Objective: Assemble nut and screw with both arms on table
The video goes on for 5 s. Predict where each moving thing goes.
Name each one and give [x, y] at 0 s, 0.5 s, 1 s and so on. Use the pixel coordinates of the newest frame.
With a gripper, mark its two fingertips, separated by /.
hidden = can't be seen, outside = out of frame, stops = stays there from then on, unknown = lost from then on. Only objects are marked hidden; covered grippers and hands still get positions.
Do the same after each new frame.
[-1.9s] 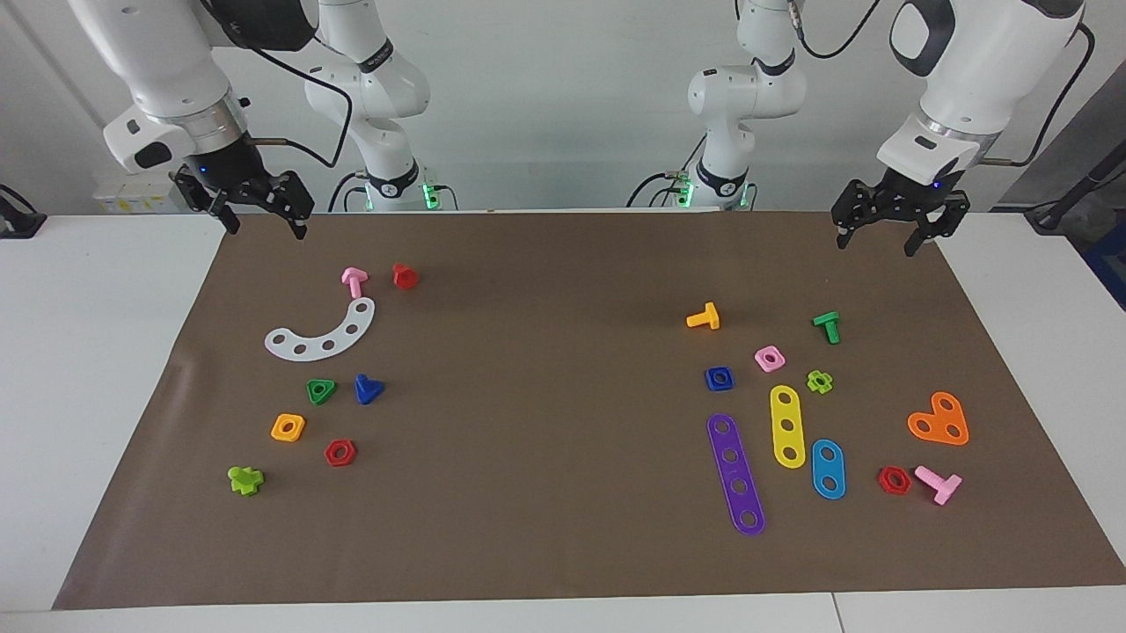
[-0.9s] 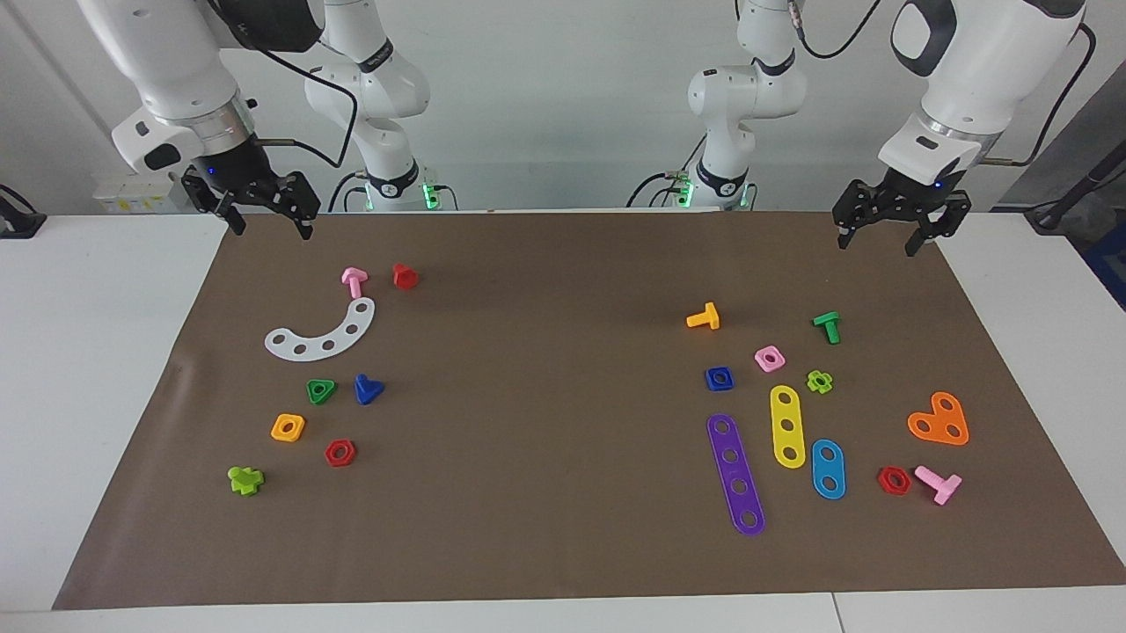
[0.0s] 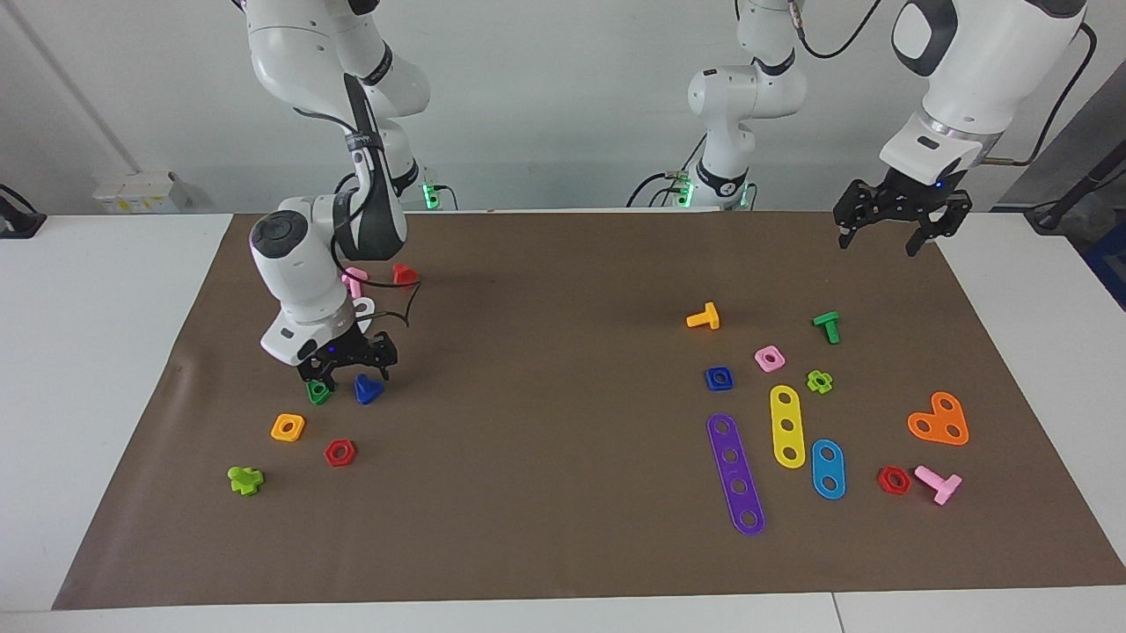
blue triangular-head screw: [368, 389] [368, 389] [368, 389] [381, 379] [414, 373] [483, 373] [552, 373] [580, 373] stops
robot's left gripper: [848, 243]/[911, 249] [848, 243]/[911, 249] [848, 243]/[911, 249] [848, 243]/[911, 249] [848, 243]/[911, 249] [848, 243]/[911, 249] [847, 242]/[910, 248] [845, 239]/[908, 245] [845, 245]/[908, 252] [822, 281]/[881, 283] [778, 317]/[833, 319]
robot's right gripper: [332, 387]/[383, 377] [349, 391]/[379, 385] [355, 391]/[374, 387] [358, 390]/[369, 389] [417, 359]/[429, 359] [543, 345]/[554, 346] [576, 371]/[585, 371] [574, 373]/[584, 374] [527, 356]/[570, 363] [400, 327]/[457, 335] [260, 257]/[322, 263]

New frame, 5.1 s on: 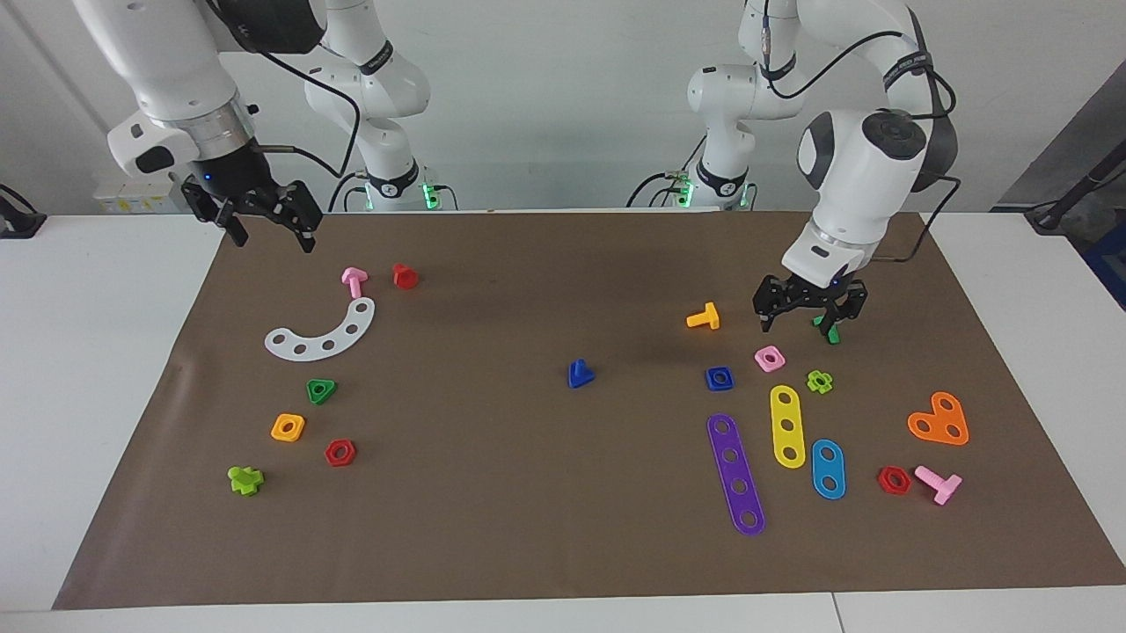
blue square nut: [718, 378] [718, 378] [718, 378] [718, 378] [718, 378] [722, 380] [718, 385] [688, 384] [636, 379] [602, 373] [587, 369]
robot's left gripper: [771, 325]/[826, 327] [744, 349]/[794, 351] [713, 368]/[760, 370] [703, 374]/[745, 375] [705, 376]/[739, 376] [711, 378]/[733, 377] [716, 384]/[741, 383] [671, 385]/[697, 386] [608, 377]/[633, 378] [593, 372]/[618, 373] [571, 366]/[595, 368]
robot's right gripper: [246, 244]/[309, 250] [243, 231]/[303, 238] [234, 226]/[296, 233] [231, 221]/[294, 228] [231, 219]/[295, 226] [233, 219]/[296, 226] [222, 219]/[284, 227] [228, 220]/[291, 227] stops

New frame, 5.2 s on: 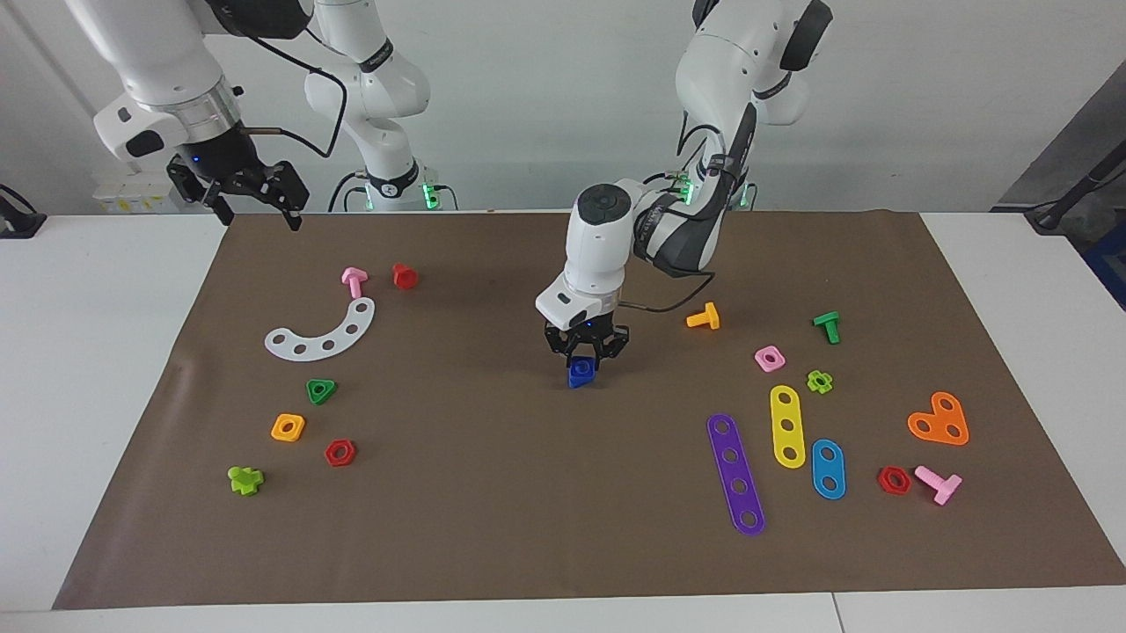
robot's left gripper: [570, 366]/[594, 368] [572, 363]/[596, 364] [573, 363]/[596, 363] [570, 362]/[594, 362] [570, 360]/[593, 361] [568, 360]/[598, 361] [566, 353]/[614, 354] [629, 337]/[682, 337] [683, 324]/[739, 324] [748, 284]/[806, 290] [791, 267]/[850, 272]

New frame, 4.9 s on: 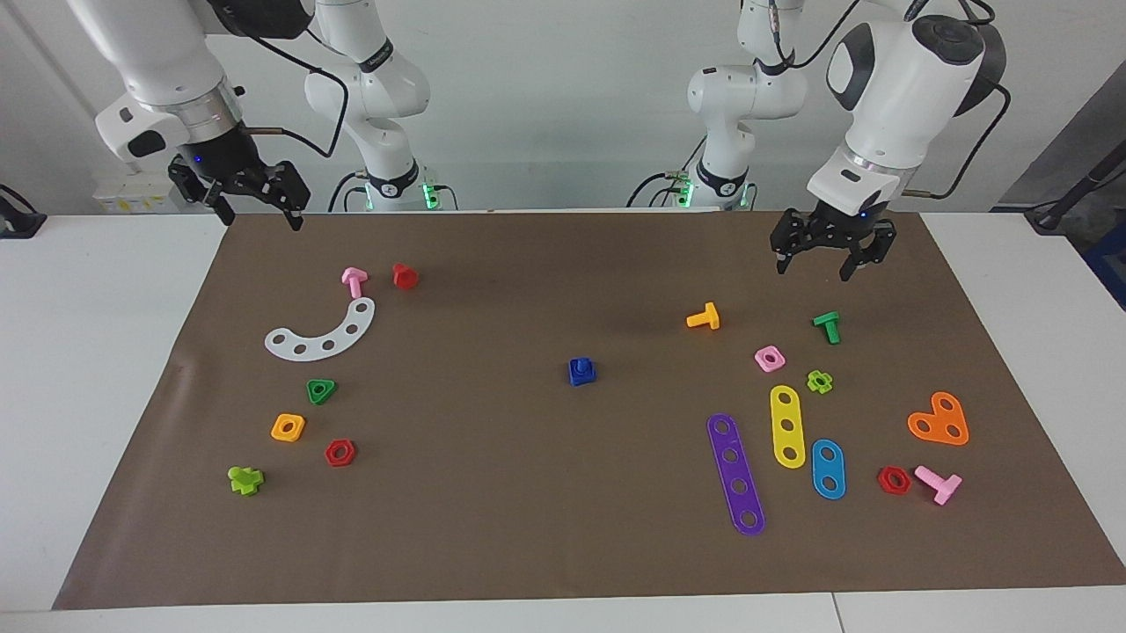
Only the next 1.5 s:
robot's left gripper: [785, 269]/[844, 275] [824, 244]/[885, 248] [833, 228]/[895, 231] [830, 227]/[891, 230]

